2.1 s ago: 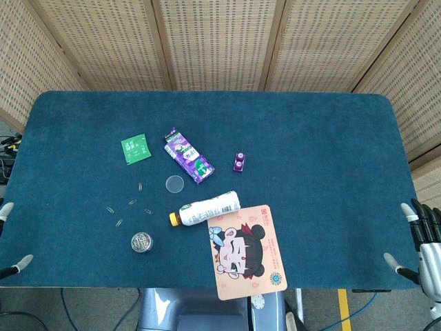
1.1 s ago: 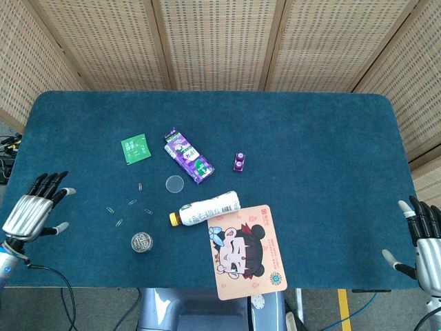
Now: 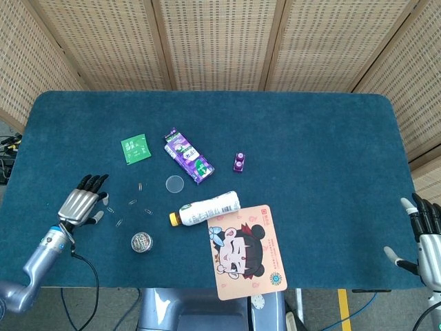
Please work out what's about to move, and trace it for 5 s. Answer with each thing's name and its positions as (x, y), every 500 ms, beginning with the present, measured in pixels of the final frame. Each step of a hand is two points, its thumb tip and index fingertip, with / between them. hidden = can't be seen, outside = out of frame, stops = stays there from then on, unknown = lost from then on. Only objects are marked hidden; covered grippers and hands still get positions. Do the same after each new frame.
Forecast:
silver paper clip: (110, 210) (110, 210) (110, 212) (110, 215) (123, 229) (134, 239) (140, 242) stops
left robot hand: (103, 212)/(106, 203) (107, 214)/(110, 206) (108, 214)/(109, 210) (110, 216)/(109, 213) (123, 230)/(121, 228) (133, 241)/(132, 238) (128, 244)/(142, 218) (109, 232)/(118, 210) (111, 226)/(119, 208) (119, 207)/(127, 199) (124, 205)/(131, 198)

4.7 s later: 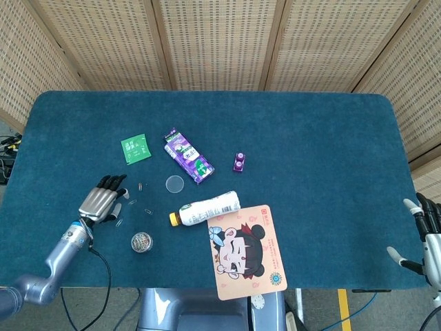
silver paper clip: (132, 202) (132, 202) (133, 204) (133, 204) (133, 204) (133, 204) (133, 204) (133, 205) (131, 204) (132, 211) (136, 238)
left robot hand: (120, 204)/(127, 197) (127, 205)/(134, 199) (126, 210)/(134, 203) (125, 209)/(128, 198) (131, 207)/(134, 199) (132, 207)/(134, 201) (133, 207)/(135, 202) (133, 207)/(135, 203) (132, 206)/(133, 203) (132, 213)/(133, 209) (135, 240)/(137, 237)

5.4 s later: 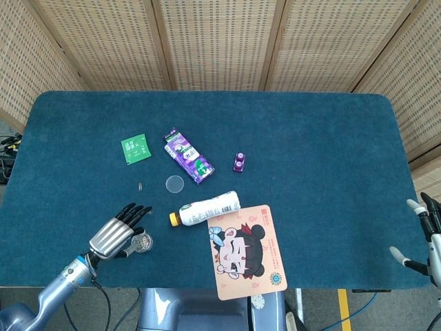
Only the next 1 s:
left robot hand: (136, 244)/(139, 241) (135, 240)/(143, 228) (88, 236)/(87, 197)

